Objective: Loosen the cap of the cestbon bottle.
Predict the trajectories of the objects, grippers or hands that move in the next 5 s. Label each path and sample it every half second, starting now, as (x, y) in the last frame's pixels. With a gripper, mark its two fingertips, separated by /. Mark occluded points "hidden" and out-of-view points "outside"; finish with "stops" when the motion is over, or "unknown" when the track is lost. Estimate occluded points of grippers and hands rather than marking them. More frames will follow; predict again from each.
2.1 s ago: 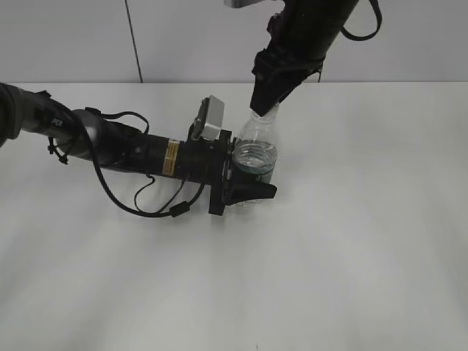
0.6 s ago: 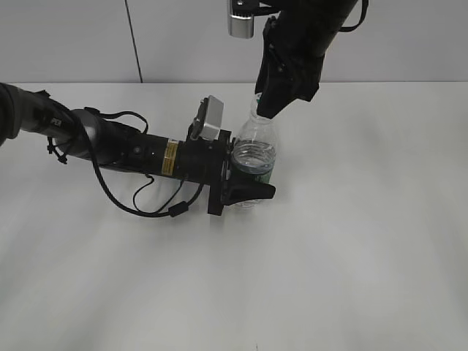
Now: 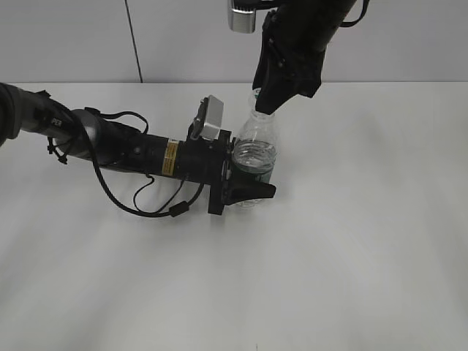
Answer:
clear water bottle with green label: (254, 154) (254, 153) (254, 149) (254, 142) (254, 141) (254, 142) (254, 144) (254, 146) (254, 146) (254, 145) (251, 148)
white and green bottle cap: (264, 98) (286, 75) (326, 51) (368, 85) (368, 135) (363, 154) (360, 162) (357, 170) stops
robot's left gripper: (276, 169)/(277, 189) (276, 169)/(277, 188) (276, 164)/(278, 182) (276, 154)/(279, 171) (276, 154)/(279, 171) (276, 155)/(279, 172) (276, 156)/(279, 174) (276, 160)/(278, 178) (275, 161)/(278, 178) (275, 160)/(278, 177) (275, 153)/(280, 173)
robot's right gripper: (258, 109)/(254, 93) (259, 84)/(257, 67) (313, 55)/(323, 46) (362, 93)/(377, 90) (354, 142)/(369, 140) (349, 168)/(364, 168) (350, 178)/(366, 178) (342, 177)/(369, 178) (348, 161)/(379, 162) (363, 130)/(395, 129) (366, 129)/(398, 128)

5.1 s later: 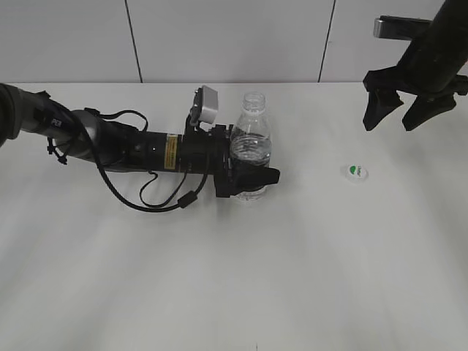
robot's left gripper: (275, 152)/(280, 172) (267, 134)/(272, 153) (269, 127)/(273, 146) (271, 105)/(275, 123) (273, 72)/(277, 88) (234, 9)/(242, 16) (159, 39)/(172, 35) (134, 48)/(148, 35) (124, 48)/(135, 33) (129, 50)/(137, 34) (129, 50)/(137, 34)
robot's right gripper: (366, 129)/(398, 128) (367, 130)/(399, 129) (367, 130)/(400, 129) (367, 130)/(400, 129) (369, 117)/(402, 115) (373, 102)/(407, 101) (379, 89)/(414, 88) (381, 85)/(416, 84) (420, 86)/(461, 87) outside outside

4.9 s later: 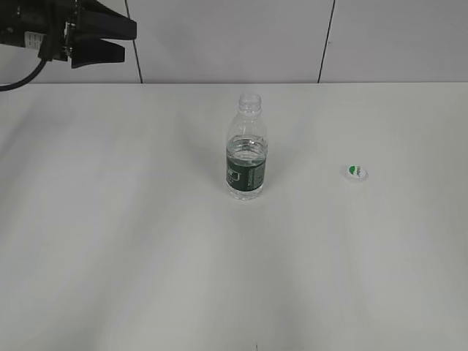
robot's left gripper: (129, 50)/(137, 34) (126, 35)/(133, 19) (126, 35)/(133, 19) (126, 35)/(133, 19) (126, 35)/(133, 18) (120, 31)/(131, 17) (122, 30)/(130, 19) (130, 8)/outside (87, 49)/(118, 42) (47, 50)/(84, 50) (64, 57)/(99, 60)

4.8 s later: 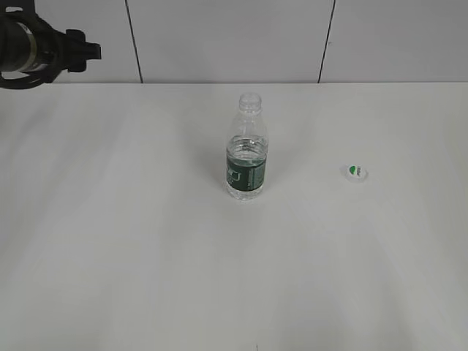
robot's left gripper: (46, 49)/(83, 51) (47, 65)/(84, 70) (37, 69)/(75, 71) (39, 84)/(77, 88) (8, 99)/(49, 102) outside outside outside stops

